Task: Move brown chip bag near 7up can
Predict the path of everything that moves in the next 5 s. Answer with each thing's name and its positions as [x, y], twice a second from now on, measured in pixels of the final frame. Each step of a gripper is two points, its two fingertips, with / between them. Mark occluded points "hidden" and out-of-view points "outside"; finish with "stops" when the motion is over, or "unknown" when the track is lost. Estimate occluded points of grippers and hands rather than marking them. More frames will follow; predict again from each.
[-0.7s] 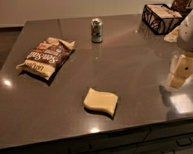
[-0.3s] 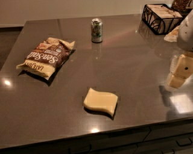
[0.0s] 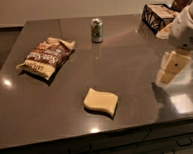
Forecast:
robot gripper: [159, 85]/[157, 36] [133, 75]/[136, 31] [108, 70]/[115, 28] [83, 68]/[94, 27] [63, 68]/[77, 29] [50, 71]/[64, 34] [45, 74]/[59, 39] [42, 77]/[56, 43] [40, 78]/[54, 45] [40, 79]/[52, 54] [48, 74]/[53, 63]

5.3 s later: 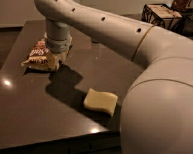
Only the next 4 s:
brown chip bag: [49, 54] [55, 49] [64, 47] [72, 45] [81, 45] [87, 44] [92, 44] [91, 44] [88, 46]
robot gripper: [53, 70]/[55, 65] [67, 58]/[69, 55] [79, 51]/[80, 49] [90, 47]/[91, 45] [101, 46]/[102, 44] [108, 45]/[109, 42] [113, 44]/[114, 42] [113, 45]/[113, 43] [110, 48]/[111, 45]

